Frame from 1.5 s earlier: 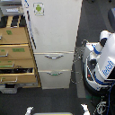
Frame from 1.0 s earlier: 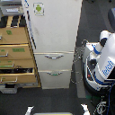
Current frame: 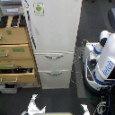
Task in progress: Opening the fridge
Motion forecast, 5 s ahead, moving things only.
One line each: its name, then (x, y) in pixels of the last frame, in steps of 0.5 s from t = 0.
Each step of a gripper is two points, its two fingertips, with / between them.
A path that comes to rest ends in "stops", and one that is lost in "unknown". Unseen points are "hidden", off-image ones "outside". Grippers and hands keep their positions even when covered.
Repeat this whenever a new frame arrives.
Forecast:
robot's right gripper: (39, 96)/(45, 104) (41, 89)/(47, 97) (41, 81)/(47, 87) (36, 72)/(44, 74) (35, 67)/(43, 68) (36, 59)/(44, 60) (34, 50)/(42, 52) (28, 41)/(36, 43) (27, 36)/(35, 38) (29, 34)/(37, 36) (30, 31)/(37, 32)

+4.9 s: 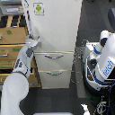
white fridge door: (53, 24) (53, 24) (53, 24) (53, 24) (53, 24) (53, 24) (52, 26) (51, 30) (53, 33) (57, 38) (67, 40)
robot's right gripper: (30, 32)/(37, 33) (28, 30)/(35, 31) (28, 31)/(33, 32) (29, 35)/(32, 36) (31, 37)/(33, 38) (31, 37)/(32, 38) (30, 44)/(32, 44) (23, 58)/(24, 59) (20, 65)/(20, 65) (30, 59)/(32, 61) (57, 59)/(62, 65)

